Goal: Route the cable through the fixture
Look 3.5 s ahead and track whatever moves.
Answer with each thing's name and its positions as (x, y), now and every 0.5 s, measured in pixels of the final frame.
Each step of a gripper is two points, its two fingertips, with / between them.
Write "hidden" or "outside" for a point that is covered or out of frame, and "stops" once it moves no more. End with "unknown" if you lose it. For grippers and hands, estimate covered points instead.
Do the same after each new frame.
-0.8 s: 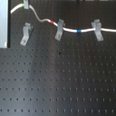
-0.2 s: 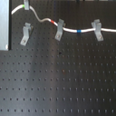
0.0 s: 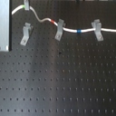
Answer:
robot gripper: (26, 10)/(28, 10) (27, 19)/(30, 19) (29, 30)/(31, 30) (29, 34)/(31, 34) (28, 29)/(29, 29) (26, 24)/(27, 24) (24, 18)/(26, 18) (23, 18)/(26, 17)

